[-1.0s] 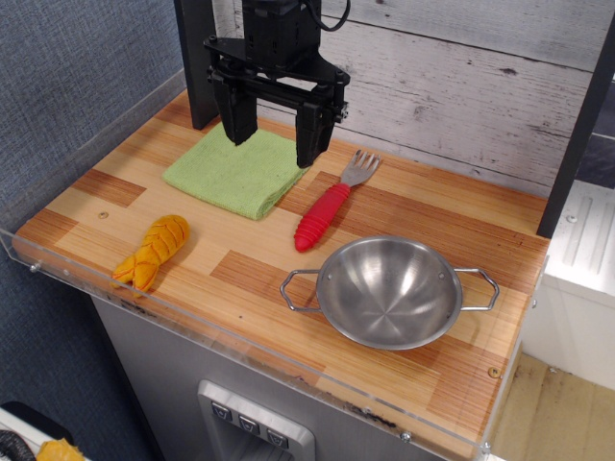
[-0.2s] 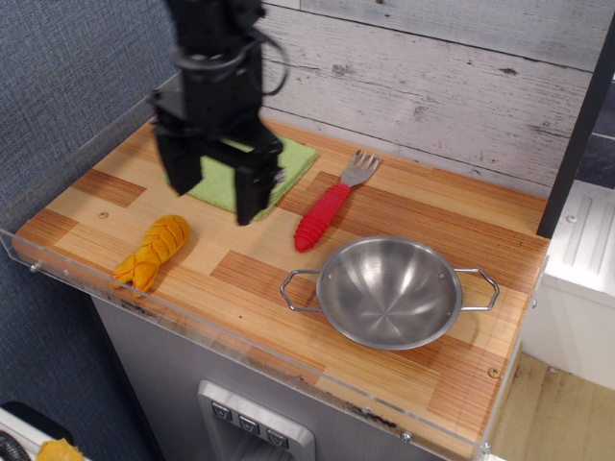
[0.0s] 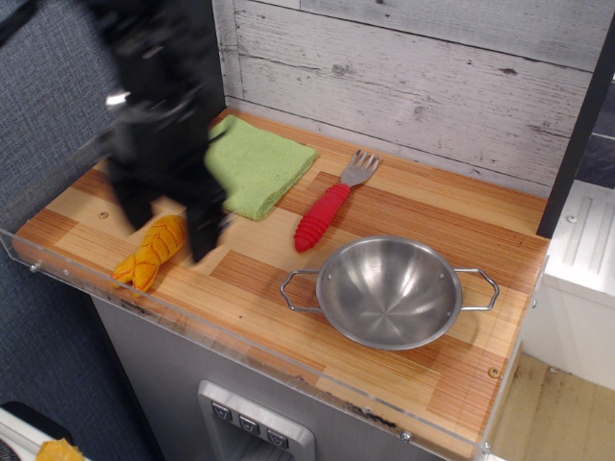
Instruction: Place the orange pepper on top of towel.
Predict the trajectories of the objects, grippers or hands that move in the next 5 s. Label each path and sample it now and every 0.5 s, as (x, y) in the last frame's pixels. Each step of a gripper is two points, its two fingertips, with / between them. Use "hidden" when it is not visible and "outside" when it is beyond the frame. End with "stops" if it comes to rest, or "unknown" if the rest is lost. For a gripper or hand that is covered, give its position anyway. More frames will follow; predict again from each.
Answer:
orange plush toy: (154, 252) (154, 252) (154, 252) (152, 251) (150, 250) (183, 199) (210, 158) (210, 155) (209, 158) (213, 163) (217, 168)
black robot gripper: (138, 225)/(200, 257) (121, 230)/(181, 256) (103, 234)/(161, 255) (131, 233)/(180, 252) (145, 241)/(180, 256) (177, 191)/(213, 206) (205, 152)/(239, 164) (203, 150)/(237, 162) (202, 156)/(235, 167) (184, 161)/(235, 174) (167, 167)/(235, 181)

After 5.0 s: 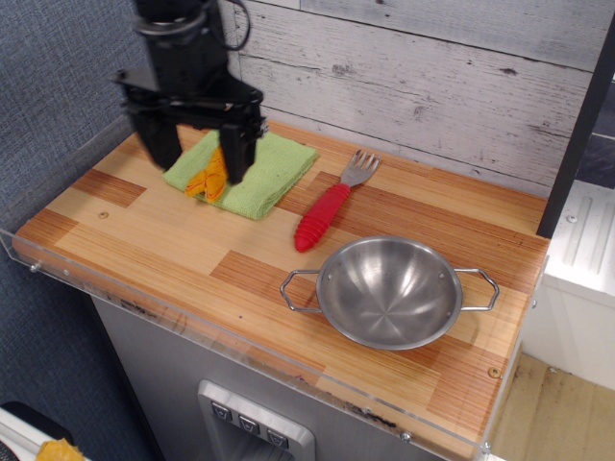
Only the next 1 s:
black robot gripper: (167, 167)/(235, 181) (164, 196)/(229, 207) (182, 170)/(237, 198)

